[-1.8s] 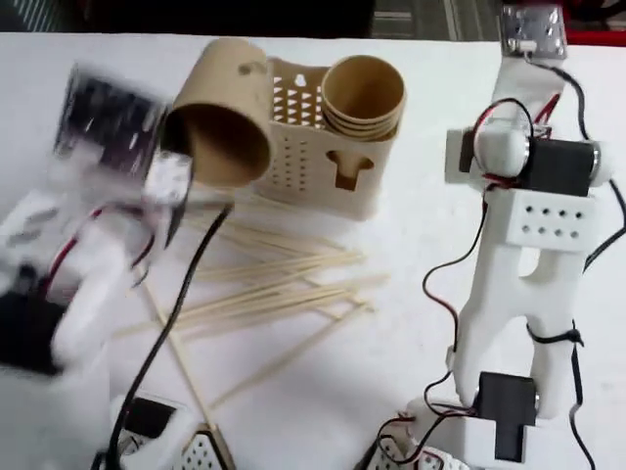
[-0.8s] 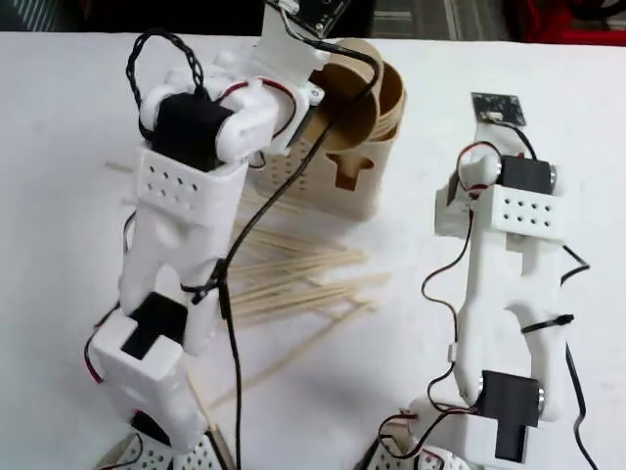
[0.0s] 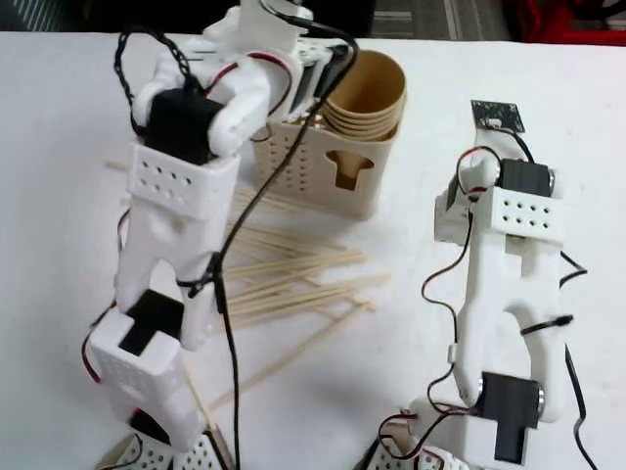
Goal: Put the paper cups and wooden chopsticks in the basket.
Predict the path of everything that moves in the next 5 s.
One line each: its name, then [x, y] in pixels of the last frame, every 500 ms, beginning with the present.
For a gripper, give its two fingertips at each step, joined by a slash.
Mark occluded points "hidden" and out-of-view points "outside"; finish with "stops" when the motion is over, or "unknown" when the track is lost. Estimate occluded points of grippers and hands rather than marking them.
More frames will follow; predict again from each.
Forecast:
wooden chopstick: [274, 266] [274, 266] [274, 266] [274, 266] [274, 266] [274, 266] [274, 269] [274, 263] [271, 225] [253, 143] [237, 74]
wooden chopstick: [270, 282] [270, 282] [270, 282] [270, 282] [270, 282] [270, 282] [271, 279] [273, 268] [272, 229] [256, 145] [243, 74]
wooden chopstick: [291, 295] [291, 295] [291, 295] [291, 295] [291, 295] [291, 295] [291, 297] [296, 309] [301, 318] stops
wooden chopstick: [254, 307] [254, 307] [254, 307] [254, 307] [254, 307] [254, 307] [251, 306] [244, 303] [237, 299] stops
wooden chopstick: [290, 356] [290, 356] [290, 356] [290, 356] [290, 356] [290, 356] [290, 356] [295, 364] [298, 369] stops
wooden chopstick: [266, 315] [266, 315] [266, 315] [266, 315] [266, 315] [266, 315] [266, 315] [271, 329] [274, 338] stops
left gripper: [308, 54]/[344, 57] [194, 114]/[232, 119] [96, 179]/[136, 185] [68, 257]/[107, 258] [68, 285]/[103, 281] [74, 293]/[109, 289] [77, 297]/[113, 293] stops
right gripper: [456, 206]/[489, 206] [421, 234]/[455, 225] [373, 264]/[406, 246] [282, 294]/[304, 268] [242, 295]/[260, 266] [231, 291]/[247, 262] [232, 282]/[241, 263] [237, 260]/[243, 250] [242, 211]/[250, 203] [229, 121]/[242, 115] [216, 43]/[234, 39]

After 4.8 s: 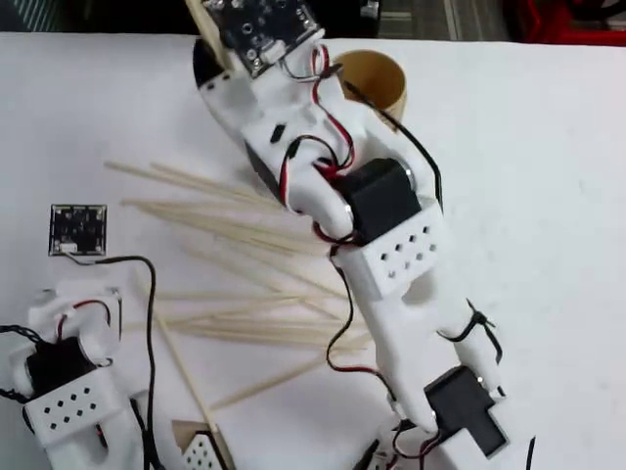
wooden chopstick: [230, 70] [247, 79] [264, 87] [272, 95] [274, 103] [275, 110] stops
wooden chopstick: [234, 70] [256, 79] [279, 87] [288, 94] [288, 101] [288, 106] stops
wooden chopstick: [213, 313] [213, 313] [213, 313] [213, 313] [213, 313] [215, 313] [222, 313] [230, 312] [237, 310] [251, 302] [258, 225]
wooden chopstick: [178, 351] [178, 351] [178, 351] [178, 351] [178, 351] [177, 351] [174, 354] [170, 357] stops
wooden chopstick: [274, 338] [274, 338] [274, 338] [274, 338] [274, 338] [274, 336] [272, 329] [270, 322] [269, 317] [271, 315] [275, 322]
left gripper: [80, 299]/[117, 295] [80, 299]/[117, 295] [80, 299]/[117, 295] [110, 293]/[142, 296] [160, 282]/[184, 299] [205, 276]/[221, 303] [226, 286]/[238, 307] [247, 296]/[256, 312] [261, 301]/[266, 313] [263, 295]/[267, 304] [258, 223]/[265, 230]
right gripper: [203, 41]/[221, 37] [234, 46]/[253, 41] [264, 52]/[285, 45] [317, 88]/[344, 82] [387, 145]/[420, 141] [445, 191]/[484, 189] [459, 193]/[497, 196] [473, 195]/[510, 202] [480, 197]/[517, 207] stops

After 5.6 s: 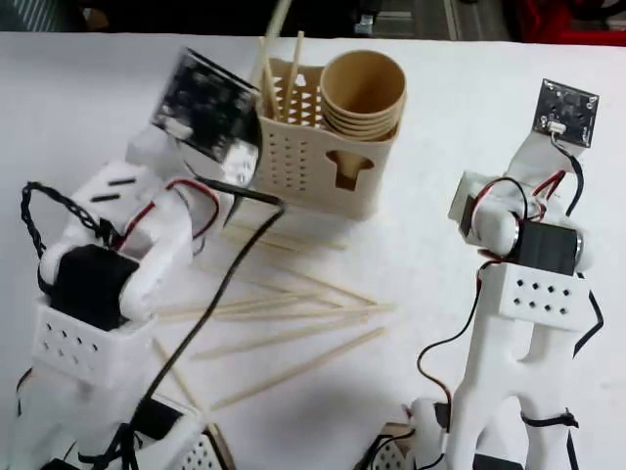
wooden chopstick: [254, 78] [262, 45] [304, 83] [312, 98] [320, 113] stops
wooden chopstick: [301, 312] [301, 312] [301, 312] [301, 312] [301, 312] [301, 312] [301, 312] [298, 302] [298, 277] [314, 266] [310, 193]
wooden chopstick: [235, 306] [235, 306] [235, 306] [235, 306] [235, 306] [235, 306] [235, 306] [237, 300] [252, 292] [265, 282] [267, 219]
wooden chopstick: [168, 358] [168, 358] [168, 358] [168, 358] [168, 358] [168, 358] [168, 358] [165, 362] [154, 374] [150, 378] [150, 378]
left gripper: [246, 86]/[258, 90] [258, 18]/[273, 22] [299, 63]/[313, 66] [278, 161]/[293, 177] [256, 259]/[274, 289] [253, 290]/[268, 326] [250, 283]/[262, 320] [250, 278]/[259, 307] [257, 284]/[261, 295] [265, 277]/[270, 287] [260, 215]/[267, 224]

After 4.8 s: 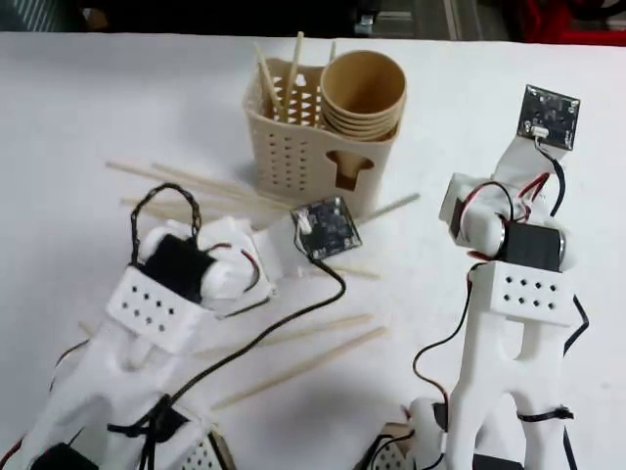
wooden chopstick: [318, 235] [298, 130] [243, 78] [256, 20] [281, 64] [278, 79] [276, 94] [274, 110] stops
wooden chopstick: [269, 257] [264, 163] [235, 103] [254, 34] [284, 70] [284, 83] [284, 95] [285, 108] stops
left gripper: [264, 253]/[270, 262] [254, 160]/[263, 167] [238, 80]/[251, 84] [252, 5]/[274, 4] [286, 27]/[299, 29] [276, 41]/[298, 46] [266, 55]/[297, 62] [256, 69]/[295, 78] [138, 110]/[189, 114] [42, 192]/[95, 188] [41, 250]/[91, 239]
right gripper: [468, 203]/[506, 210] [471, 203]/[509, 211] [471, 203]/[509, 211] [471, 203]/[509, 211] [472, 203]/[510, 211] [472, 203]/[510, 211] [472, 203]/[510, 211] [472, 203]/[510, 211] [451, 209]/[488, 211] [345, 239]/[379, 222] [242, 275]/[265, 247]

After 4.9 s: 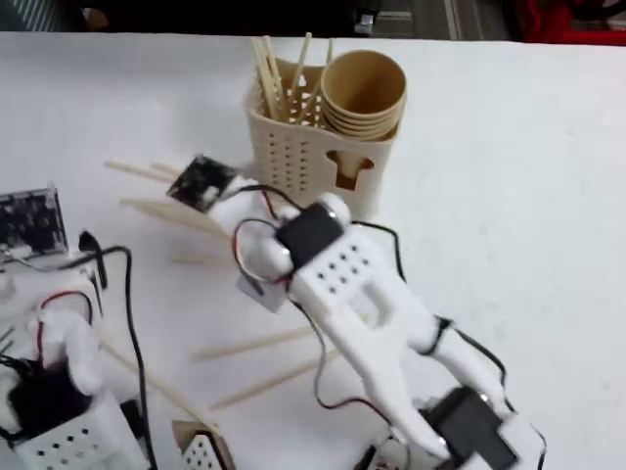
wooden chopstick: [249, 229] [249, 229] [249, 229] [248, 228] [244, 223] [235, 215] [235, 192] [259, 146] [292, 87] [317, 60] [306, 68]
wooden chopstick: [231, 231] [231, 231] [231, 231] [230, 230] [229, 222] [224, 208] [221, 170] [238, 129] [273, 74] [296, 55] [294, 66]
left gripper: [34, 245]/[86, 233] [62, 268]/[108, 258] [68, 276]/[116, 265] stops
right gripper: [246, 274]/[270, 247] [230, 273]/[248, 244] [230, 259]/[246, 230] [229, 244]/[242, 219] [229, 233]/[238, 216] [229, 218]/[236, 209] [232, 187]/[242, 179] [233, 130]/[249, 122] [264, 70]/[283, 62] [293, 46]/[311, 40] [288, 59]/[307, 54]

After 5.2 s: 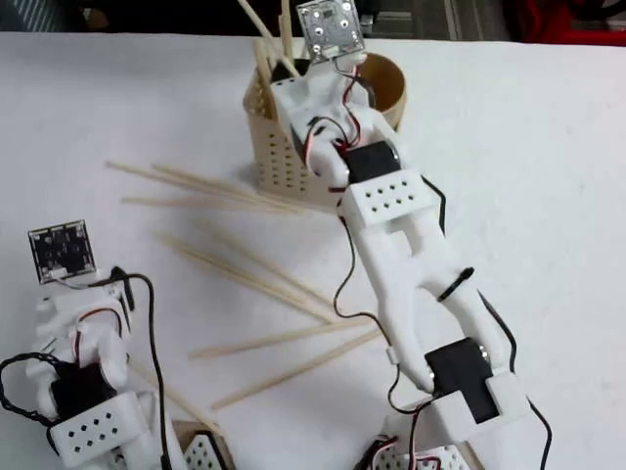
wooden chopstick: [294, 74] [289, 78] [271, 132] [271, 132] [272, 132] [274, 133] [275, 138] stops
wooden chopstick: [291, 70] [289, 73] [271, 103] [271, 103] [268, 100] [256, 88] [267, 77] [275, 72] [278, 88] [280, 104] [281, 111]
left gripper: [70, 277]/[117, 267] [70, 277]/[117, 267] [70, 277]/[117, 267] [70, 277]/[117, 267] [70, 277]/[117, 267] [70, 277]/[117, 267] [70, 277]/[117, 267] [69, 277]/[116, 267] [63, 278]/[110, 267] [57, 278]/[103, 266] [55, 278]/[101, 266]
right gripper: [281, 67]/[301, 62] [279, 76]/[300, 70] [287, 100]/[321, 88] [263, 128]/[299, 116] [260, 133]/[287, 124] [259, 123]/[276, 118] [262, 85]/[278, 80] [261, 62]/[277, 57] [245, 102]/[268, 92] [229, 143]/[260, 128] [214, 173]/[244, 154]

